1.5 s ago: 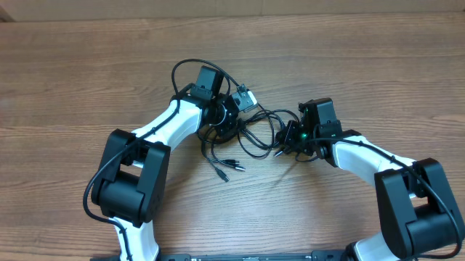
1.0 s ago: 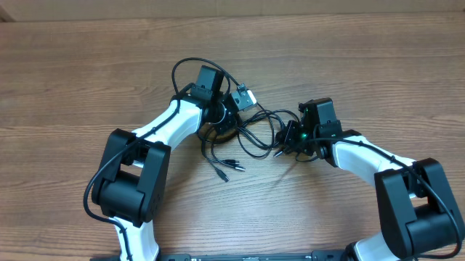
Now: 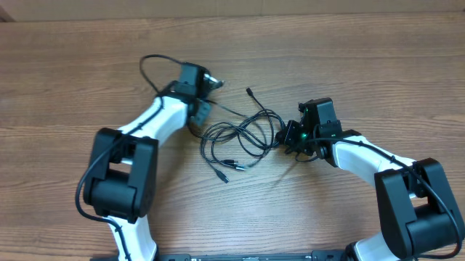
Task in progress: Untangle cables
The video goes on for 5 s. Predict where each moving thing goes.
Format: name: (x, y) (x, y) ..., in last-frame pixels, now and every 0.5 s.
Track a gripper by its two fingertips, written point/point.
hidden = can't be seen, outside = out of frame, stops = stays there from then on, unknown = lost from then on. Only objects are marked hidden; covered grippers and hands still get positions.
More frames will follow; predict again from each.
black USB cable: (237, 128) (233, 125) (228, 122) (226, 121) (224, 120) (224, 120) (223, 120) (220, 124) (217, 128) (218, 123) (222, 120)
robot's left gripper: (191, 107)/(192, 107) (140, 89)/(144, 87) (164, 91)/(180, 85) (214, 88)/(225, 87) (235, 102)/(245, 101) (237, 110)/(249, 108) (241, 116)/(242, 116) (239, 90)/(239, 90) (189, 95)/(189, 95) (172, 105)/(190, 100) (234, 115)/(249, 115)

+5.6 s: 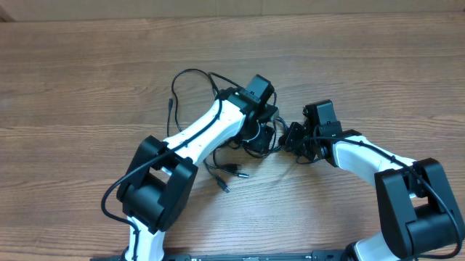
robot's left gripper: (255, 144)/(266, 149) (262, 149)/(267, 153) (240, 159)/(240, 159) (212, 173)/(212, 174) (244, 132)/(254, 135) (259, 127)/(268, 126) (257, 128)/(267, 126) (254, 129)/(262, 128) (260, 124)/(268, 123) (269, 123)/(274, 122) (271, 136)/(271, 136)

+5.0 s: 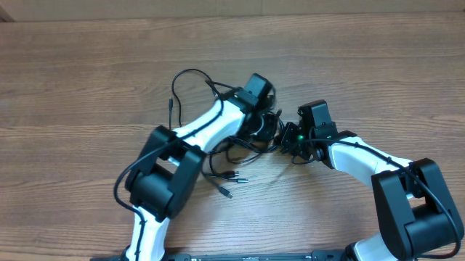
black cable with silver plug: (246, 145) (243, 146) (243, 145) (243, 143) (243, 140) (246, 134) (249, 127) (247, 128) (242, 132) (236, 130) (239, 104)
black USB cable: (220, 117) (219, 117) (219, 117) (219, 116) (219, 114) (221, 114) (224, 113) (226, 114) (227, 115) (225, 116) (229, 98)
black cable with small connectors: (243, 143) (236, 142) (234, 142) (234, 140) (234, 137) (236, 129) (238, 121) (238, 118) (238, 121) (234, 123) (235, 103)
robot's left gripper: (271, 136)/(271, 136) (244, 147)/(244, 147) (226, 158)/(226, 158) (223, 165)/(223, 165) (218, 174)/(218, 174) (187, 172)/(216, 177) (189, 101)/(227, 103) (216, 96)/(248, 99) (262, 94)/(277, 108) (278, 111)/(278, 111) (251, 93)/(251, 93)
robot's right gripper: (277, 140)/(277, 141) (276, 140)/(276, 140) (277, 137)/(277, 137) (281, 128)/(281, 128) (280, 119)/(280, 119) (272, 92)/(272, 92) (267, 78)/(267, 78) (265, 80)/(265, 80) (265, 78)/(265, 78) (267, 80)/(267, 80) (276, 94)/(284, 102)

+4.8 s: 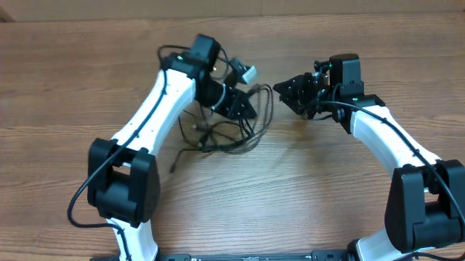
black cable with silver plug: (231, 130) (251, 65) (229, 67) (230, 75) (244, 90) (279, 90) (295, 113) (305, 127) stops
black USB cable: (222, 119) (240, 67) (222, 65) (222, 73) (230, 90) (252, 88) (259, 101) (263, 109) stops
black cable with small connectors: (230, 125) (243, 69) (225, 69) (225, 77) (234, 92) (257, 91) (261, 103) (264, 110) stops
robot's left gripper: (255, 115)/(255, 115) (254, 52)/(254, 53) (227, 42)/(227, 42) (230, 55)/(230, 55) (239, 79)/(239, 79) (197, 70)/(199, 71) (185, 101)/(208, 107) (187, 108)/(221, 114) stops
robot's right gripper: (276, 89)/(280, 96) (267, 87)/(273, 92) (268, 88)/(266, 90) (242, 86)/(243, 88) (250, 89)/(267, 101) (332, 94)/(353, 111) (334, 110)/(361, 131) (305, 121)/(331, 138) (304, 115)/(330, 131) (304, 115)/(330, 131) (301, 114)/(325, 130)

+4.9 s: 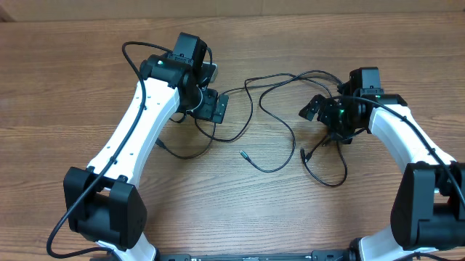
black cable with silver plug: (305, 127) (305, 127) (305, 127) (305, 127) (305, 127) (305, 127) (304, 128) (304, 129) (304, 130) (302, 132) (299, 135)
black cable with small connectors: (264, 111) (264, 111) (264, 111) (264, 111) (265, 114) (265, 115) (264, 117) (263, 119) stops
robot's left gripper: (187, 108)/(221, 115) (187, 108)/(221, 115) (209, 82)/(236, 84) (240, 84)/(267, 86) (255, 111)/(255, 111) (237, 121)/(254, 123) (254, 92)/(275, 94) (247, 132)/(247, 132) (231, 136)/(244, 139) (234, 95)/(267, 101) (251, 122)/(257, 123)
robot's right gripper: (301, 114)/(326, 131) (304, 119)/(329, 136) (341, 86)/(367, 108) (365, 87)/(389, 113) stops

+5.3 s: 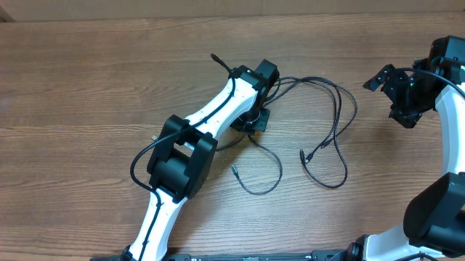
black cable with silver plug: (298, 136) (299, 138) (299, 139) (299, 139) (299, 139) (299, 139) (305, 117) (307, 88) (283, 59) (229, 55) (138, 78)
black cable with small connectors: (260, 122) (258, 126) (257, 128) (257, 128) (257, 128) (257, 128) (256, 129) stops
robot's left gripper: (249, 132)/(249, 132) (225, 157)/(228, 158) (263, 83)/(268, 84) (280, 73)/(290, 76) (287, 78)/(294, 80) (284, 85)/(290, 87) (289, 83)/(289, 83) (305, 7)/(305, 7) outside outside outside

